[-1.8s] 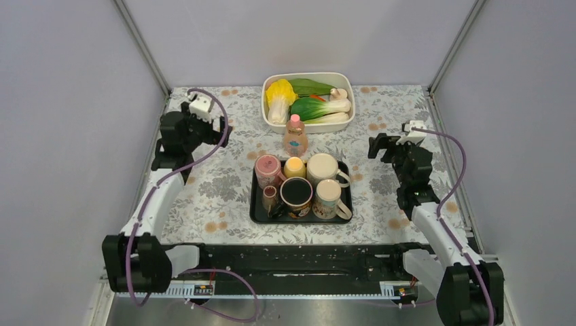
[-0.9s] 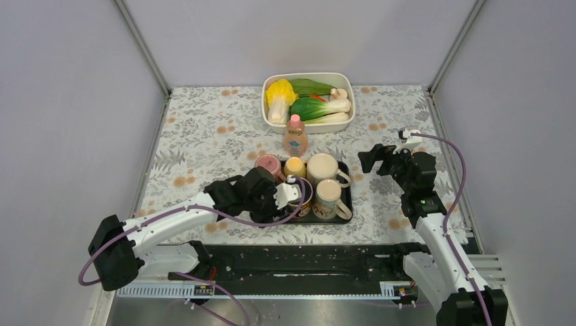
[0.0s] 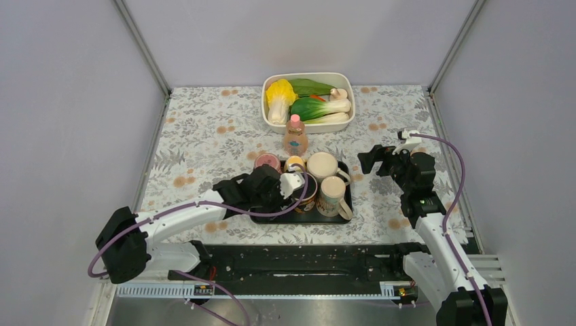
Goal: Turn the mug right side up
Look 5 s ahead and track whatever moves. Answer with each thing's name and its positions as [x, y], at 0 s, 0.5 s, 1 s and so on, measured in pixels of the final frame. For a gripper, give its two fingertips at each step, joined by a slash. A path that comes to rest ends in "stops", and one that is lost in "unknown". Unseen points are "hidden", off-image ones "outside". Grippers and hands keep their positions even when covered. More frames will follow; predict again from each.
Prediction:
black mug with red interior: [301, 194] [301, 193] [300, 193] [294, 189] [287, 191] [291, 185] [294, 179] [295, 179] [297, 175] [296, 171] [289, 156]
robot's left gripper: [276, 198]/[283, 210] [280, 206]/[283, 210] [283, 209]/[284, 210] [271, 200]/[273, 203] [278, 192]/[280, 195] [284, 186]/[286, 188] [286, 182]/[289, 184] [288, 180]/[291, 182] [289, 177]/[292, 178] [288, 173]/[291, 175] [283, 156]/[286, 158]
robot's right gripper: [359, 154]/[381, 151] [358, 155]/[381, 153] [358, 155]/[381, 152] [356, 155]/[378, 152] [347, 149]/[367, 143] [336, 160]/[356, 150] [312, 183]/[335, 163] [283, 217]/[295, 200] [300, 205]/[322, 191] [329, 171]/[360, 161] [310, 180]/[336, 164]

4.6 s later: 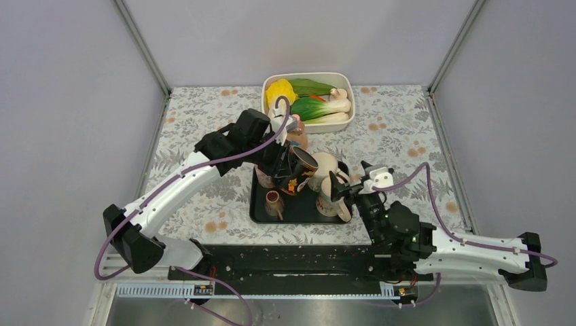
black mug with red interior: [296, 170] [287, 152] [267, 134] [263, 130] [258, 129] [241, 130] [226, 134] [225, 140] [219, 145] stops
robot's left gripper: [288, 171]/[291, 173] [280, 154]/[283, 155] [263, 132]/[266, 132] [260, 123]/[263, 122] [256, 128]/[259, 128] [240, 131]/[244, 131] [226, 134]/[230, 135] [225, 139]/[229, 139] [219, 141]/[223, 141] [217, 144]/[220, 142] [215, 142]/[218, 140]
robot's right gripper: [329, 171]/[359, 161] [305, 177]/[331, 160] [286, 162]/[310, 143] [272, 154]/[293, 133] [272, 160]/[290, 138] [274, 159]/[294, 136] [274, 160]/[294, 137] [274, 161]/[293, 138] [238, 177]/[252, 153] [224, 183]/[234, 161] [219, 175]/[228, 155]

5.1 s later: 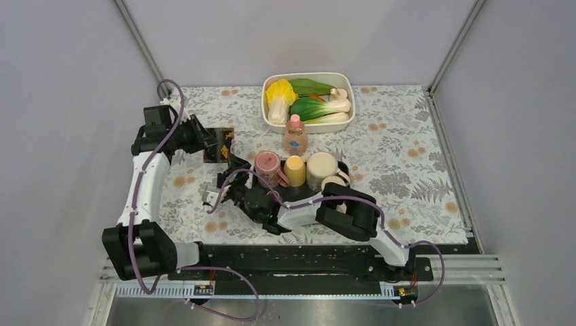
black mug with red interior: [219, 145] [220, 145] [222, 143] [221, 148] [228, 154] [272, 134] [367, 98] [404, 126] [401, 140] stops
robot's left gripper: [214, 142]/[217, 141] [215, 142]/[218, 140] [216, 139]/[219, 137] [209, 141]/[219, 133] [181, 109]/[206, 106] [156, 102]/[188, 101] [190, 114]/[217, 122] [235, 143]/[251, 164] [276, 179]/[277, 203] [287, 210]/[280, 223] [286, 207]/[280, 215]
robot's right gripper: [219, 173]/[228, 153] [218, 160]/[227, 143] [224, 146]/[229, 137] [226, 142]/[227, 141] [236, 151]/[237, 149] [251, 113]/[253, 110] [398, 107]/[401, 107] [418, 132]/[421, 133] [411, 145]/[416, 147] [409, 130]/[433, 140] [404, 127]/[429, 138]

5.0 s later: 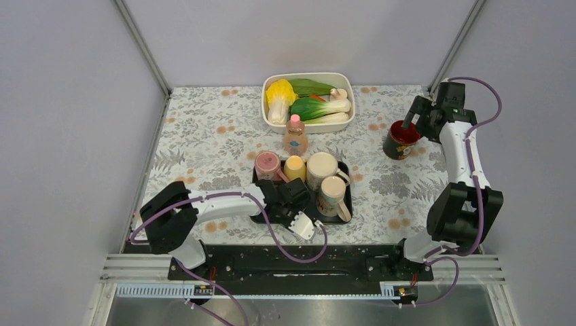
small brown cup: hidden hidden [274, 160] [272, 148] [272, 138] [275, 137] hidden [384, 169] [384, 169] hidden hidden
robot's left gripper: [286, 207]/[281, 215] [282, 207]/[281, 207] [290, 170]/[291, 171] [280, 122]/[281, 124] [281, 121]/[282, 122] [266, 110]/[285, 129] [246, 117]/[268, 137] [249, 127]/[268, 148] [250, 131]/[269, 151] stops
robot's right gripper: [404, 127]/[429, 138] [403, 122]/[428, 133] [360, 122]/[384, 123] [308, 156]/[321, 142] [276, 153]/[282, 139] [281, 140]/[282, 140] [364, 141]/[365, 141] [376, 172]/[377, 172] [368, 171]/[387, 169] [347, 200]/[367, 190] [332, 211]/[353, 199]

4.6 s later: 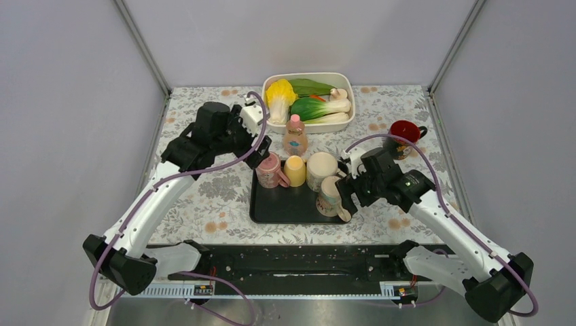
tall cream patterned mug: [332, 196] [332, 196] [332, 195] [331, 193] [333, 199] [322, 172] [311, 143] [300, 117] [300, 132] [300, 146] [300, 156]
robot's left gripper: [251, 133]/[269, 154] [250, 132]/[269, 153] [251, 132]/[270, 152] [251, 132]/[270, 153] [252, 133]/[270, 154] [252, 139]/[269, 160] [270, 131]/[281, 139] [277, 124]/[283, 127] [268, 124]/[281, 127] [262, 128]/[276, 136] [256, 127]/[273, 137]
robot's right gripper: [343, 206]/[363, 192] [333, 214]/[355, 204] [333, 212]/[350, 206] [336, 210]/[340, 208] [338, 219]/[342, 217] [316, 186]/[320, 185] [305, 154]/[309, 152] [303, 135]/[306, 133] [301, 146]/[305, 145] [304, 160]/[308, 158] [308, 176]/[310, 171]

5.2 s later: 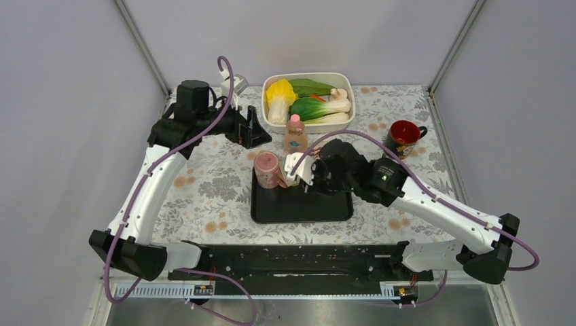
tall cream patterned mug: hidden hidden [289, 182] [284, 185] [278, 180] [260, 166] [229, 138] [212, 122] [207, 119] stops
robot's left gripper: [255, 128]/[272, 138] [277, 127]/[296, 141] [286, 148]/[301, 162] [281, 168]/[283, 171] [276, 169]/[277, 171] [262, 157]/[264, 160] [212, 132]/[214, 133] [201, 116]/[203, 116] [188, 112]/[201, 112] [172, 94]/[197, 93] [188, 129]/[212, 132]
robot's right gripper: [309, 183]/[310, 178] [304, 196]/[302, 191] [299, 192]/[297, 189] [301, 189]/[299, 187] [302, 188]/[298, 183] [296, 195]/[286, 177] [277, 216]/[275, 186] [286, 188]/[299, 159] [283, 189]/[300, 164] [281, 191]/[291, 179] [274, 183]/[284, 172]

